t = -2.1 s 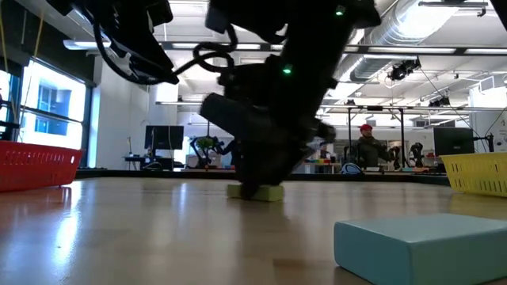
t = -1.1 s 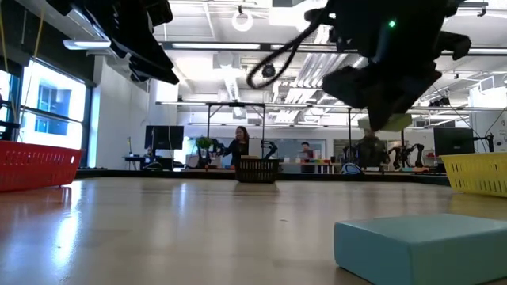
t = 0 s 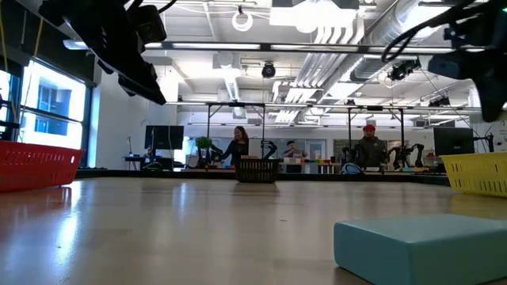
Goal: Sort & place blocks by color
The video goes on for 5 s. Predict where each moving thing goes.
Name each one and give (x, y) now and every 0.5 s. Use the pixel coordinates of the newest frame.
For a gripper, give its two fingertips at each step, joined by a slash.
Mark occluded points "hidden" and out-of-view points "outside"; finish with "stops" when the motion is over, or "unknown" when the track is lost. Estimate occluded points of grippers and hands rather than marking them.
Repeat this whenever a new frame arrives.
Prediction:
robot's left gripper: (164, 103)/(158, 92) (165, 96)/(156, 83) (162, 89)/(150, 75) (160, 88)/(148, 74) (160, 88)/(148, 74) (164, 84)/(153, 69) stops
robot's right gripper: (491, 117)/outside outside outside (479, 110)/(503, 108) outside outside outside outside outside outside outside

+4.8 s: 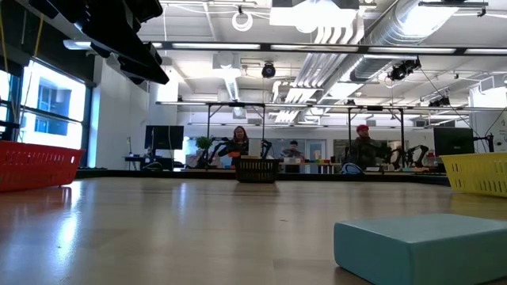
light blue block: hidden hidden hidden hidden (386, 126) (280, 77) (226, 28) hidden hidden hidden hidden
robot's left gripper: (167, 81)/(155, 66) (167, 81)/(154, 66) (167, 81)/(154, 67) (162, 87)/(148, 74) (160, 86)/(144, 72) (179, 63)/(161, 55) (194, 33)/(181, 33) (197, 19)/(186, 19) (201, 4)/(192, 2) outside outside
robot's right gripper: outside outside outside outside (378, 129)/(381, 135) (268, 76)/(275, 89) (203, 16)/(210, 34) outside/(197, 15) outside/(194, 2) outside outside

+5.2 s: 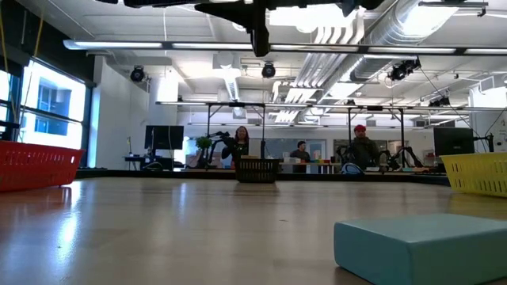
light blue block: hidden (156, 49) (90, 112) (45, 117) (32, 125) (35, 143) hidden hidden hidden hidden hidden
robot's left gripper: outside (166, 54)/(159, 54) (93, 116)/(85, 116) (49, 114)/(41, 115) (30, 116)/(21, 116) (39, 119)/(27, 119) (38, 120)/(26, 117) (58, 117)/(46, 111) (61, 117)/(48, 110) (65, 117)/(52, 111) (67, 117)/(53, 111)
robot's right gripper: outside/(194, 3) outside/(199, 25) outside/(200, 24) outside/(201, 26) (206, 5)/(213, 41) outside/(234, 36) outside/(273, 34) (415, 20)/(394, 77) outside outside outside

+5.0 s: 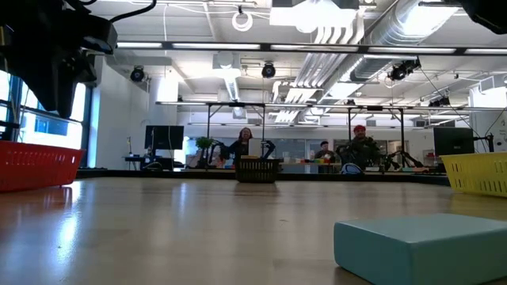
orange block: hidden hidden hidden hidden hidden (365, 159) (314, 141) (264, 123) (267, 120) (265, 131) (266, 139)
robot's left gripper: (67, 117)/(53, 111) (67, 117)/(53, 111) (76, 115)/(62, 109) (96, 109)/(84, 103) (106, 105)/(94, 98) stops
robot's right gripper: outside outside outside outside outside (354, 163)/(366, 165) (266, 138)/(276, 140) (241, 124)/(250, 126) (259, 124)/(266, 125) (258, 129)/(266, 131) (259, 148)/(267, 149)

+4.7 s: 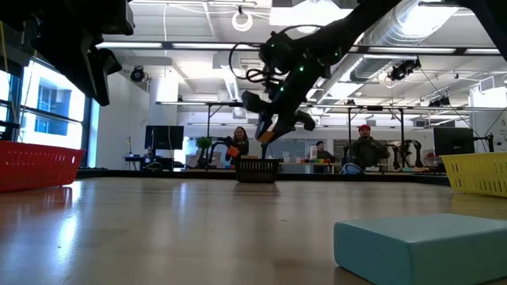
robot's left gripper: (106, 105)/(94, 98) (106, 105)/(94, 98) (106, 105)/(94, 98) (89, 102)/(72, 91) (78, 98)/(57, 87) (80, 98)/(63, 87) (83, 98)/(68, 87) (90, 98)/(77, 89) (95, 94)/(82, 84) stops
robot's right gripper: (257, 138)/(265, 140) (261, 146)/(269, 148) (251, 139)/(265, 143) (232, 135)/(244, 142) (221, 113)/(234, 124) (214, 75)/(227, 92) outside/(239, 21) outside/(320, 23) (385, 29)/(347, 64) (436, 119)/(362, 133) outside/(406, 222)

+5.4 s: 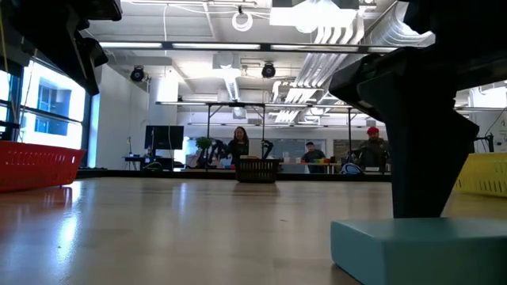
light blue block: (422, 253) (363, 212) (248, 116) (193, 58) (170, 35) (156, 21) (156, 22) (154, 29) (148, 44) (130, 70) (109, 96)
robot's left gripper: (96, 94)/(84, 84) (99, 93)/(86, 84) (112, 82)/(102, 68) (137, 51)/(131, 28) (148, 39)/(144, 14) (156, 42)/(154, 20) (161, 36)/(159, 14) (163, 27)/(161, 19) (160, 29)/(159, 24) (136, 69)/(135, 67) (96, 100)/(97, 100)
robot's right gripper: outside/(406, 256) (444, 278)/(406, 259) (250, 124)/(254, 121) (205, 68)/(210, 62) (178, 45)/(182, 37) (166, 29)/(170, 21) (165, 30)/(169, 21) (167, 30)/(171, 21) (167, 33)/(174, 18) (166, 33)/(176, 17) (172, 42)/(183, 27)

